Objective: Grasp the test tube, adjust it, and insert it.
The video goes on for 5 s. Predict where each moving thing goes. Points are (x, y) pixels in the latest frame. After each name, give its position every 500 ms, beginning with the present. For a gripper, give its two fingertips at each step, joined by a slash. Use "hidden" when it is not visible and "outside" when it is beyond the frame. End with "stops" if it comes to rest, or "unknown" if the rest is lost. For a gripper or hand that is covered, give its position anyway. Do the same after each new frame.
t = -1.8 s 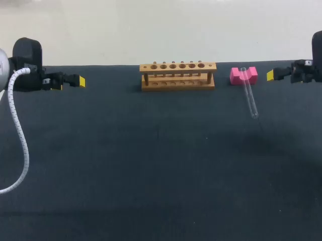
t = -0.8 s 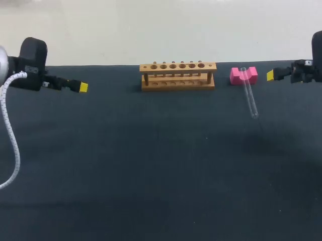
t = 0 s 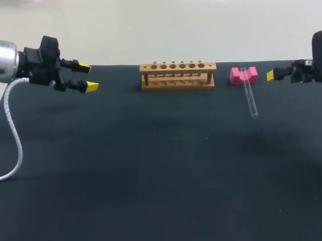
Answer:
robot's left gripper: (89, 70)/(97, 87) (106, 71)/(112, 88) (118, 68)/(122, 84) stops
robot's right gripper: (269, 79)/(292, 81) (269, 79)/(292, 81) (269, 79)/(292, 81) (269, 79)/(292, 81) (269, 79)/(292, 81) (269, 79)/(292, 81) (255, 78)/(283, 78) (251, 80)/(279, 81) (252, 82)/(280, 84) stops

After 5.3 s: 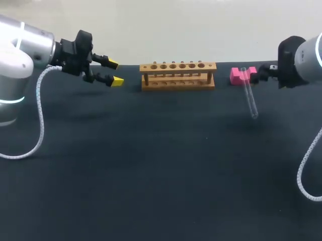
robot's right gripper: (252, 83)/(280, 86) (248, 86)/(276, 88) (249, 86)/(277, 88) (249, 86)/(277, 89) (249, 86)/(277, 89) (248, 89)/(276, 92) (244, 91)/(272, 92) (236, 94)/(262, 93) (234, 95)/(260, 94) (236, 96)/(261, 95) (241, 97)/(258, 97)

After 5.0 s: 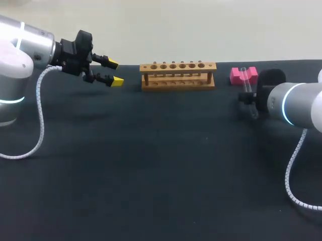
clear glass test tube: (249, 93) (250, 93) (251, 93) (252, 91) (256, 86) (254, 80) (244, 79) (241, 79) (238, 78) (221, 77) (201, 79)
robot's right gripper: (241, 97)/(258, 97) (243, 97)/(255, 97) (246, 97)/(252, 97) (247, 95)/(253, 96) (251, 87)/(257, 88) (249, 81)/(255, 82) (238, 79)/(244, 81) (236, 80)/(242, 82) (235, 79)/(241, 81) (217, 77)/(224, 78) (195, 81)/(202, 82)

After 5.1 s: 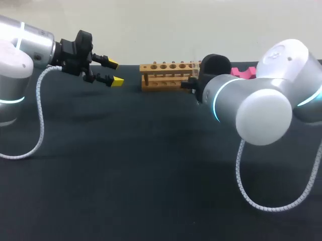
clear glass test tube: (197, 80) (190, 78) (190, 77) (190, 76) (191, 76) (192, 74) (193, 73) (191, 74) (190, 73) (191, 69) (194, 57)
robot's right gripper: (192, 82)/(199, 82) (185, 80)/(191, 81) (186, 79)/(192, 79) (186, 81)/(192, 81) (185, 82)/(191, 83) (188, 79)/(194, 79) (187, 79)/(193, 80) (186, 81)/(192, 81) (186, 82)/(192, 83) (186, 78)/(192, 79) (189, 64)/(195, 65)

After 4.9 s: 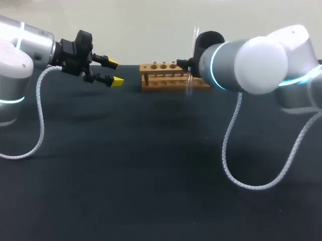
clear glass test tube: (193, 59) (198, 49) (200, 42) (197, 36) (196, 35) (196, 36) (196, 40) (196, 42) (196, 38) (198, 37) (199, 37)
robot's right gripper: (187, 67)/(194, 68) (192, 56)/(198, 57) (194, 43)/(201, 44) (194, 38)/(201, 39) (192, 31)/(199, 32) (191, 33)/(198, 33) (191, 36)/(198, 37) (194, 45)/(200, 45) (193, 36)/(199, 37) (196, 36)/(202, 37) (197, 36)/(203, 37)

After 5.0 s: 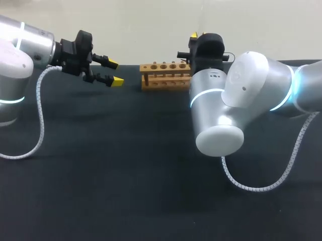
clear glass test tube: (199, 37) (199, 36) (199, 36) (199, 35) (199, 37) (198, 41) (198, 42) (198, 43) (198, 45) (197, 49) (197, 57)
robot's right gripper: (197, 36)/(203, 37) (197, 35)/(204, 36) (197, 35)/(203, 35) (196, 34)/(202, 35) (196, 37)/(202, 38) (195, 42)/(201, 43) (194, 44)/(200, 45) (195, 43)/(201, 44) (194, 45)/(200, 46) (193, 46)/(200, 47) (191, 45)/(204, 46)

